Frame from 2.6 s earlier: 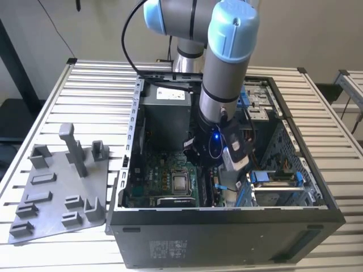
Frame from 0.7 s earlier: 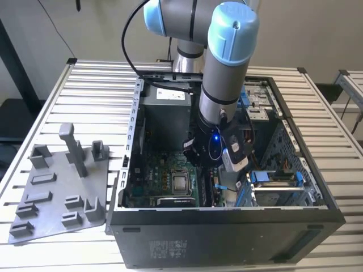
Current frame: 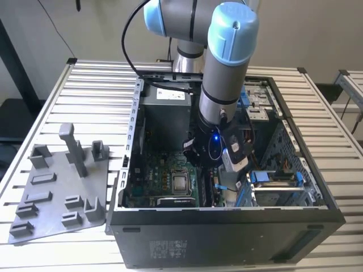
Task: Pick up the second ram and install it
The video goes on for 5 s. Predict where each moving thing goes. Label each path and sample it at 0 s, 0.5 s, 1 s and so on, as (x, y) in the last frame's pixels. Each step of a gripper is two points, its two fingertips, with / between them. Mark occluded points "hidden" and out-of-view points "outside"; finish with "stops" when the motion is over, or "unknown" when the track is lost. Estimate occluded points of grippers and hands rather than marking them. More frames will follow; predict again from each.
black robot gripper: (201, 177)/(206, 177) (200, 178)/(207, 178) (199, 179)/(208, 179) (200, 175)/(208, 175) (201, 168)/(209, 168) (201, 162)/(210, 162) (202, 160)/(209, 160) stops

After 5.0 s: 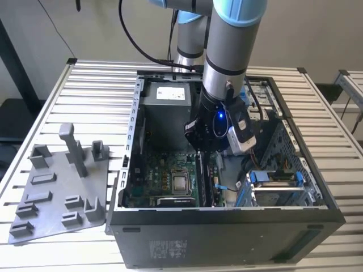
black robot gripper: (204, 160)/(207, 160) (204, 161)/(207, 161) (204, 162)/(207, 162) (204, 164)/(207, 164) (204, 164)/(207, 164) (204, 164)/(207, 164) (204, 164)/(207, 164) (203, 166)/(207, 166) (203, 168)/(206, 168) (203, 171)/(206, 171) (203, 167)/(206, 167)

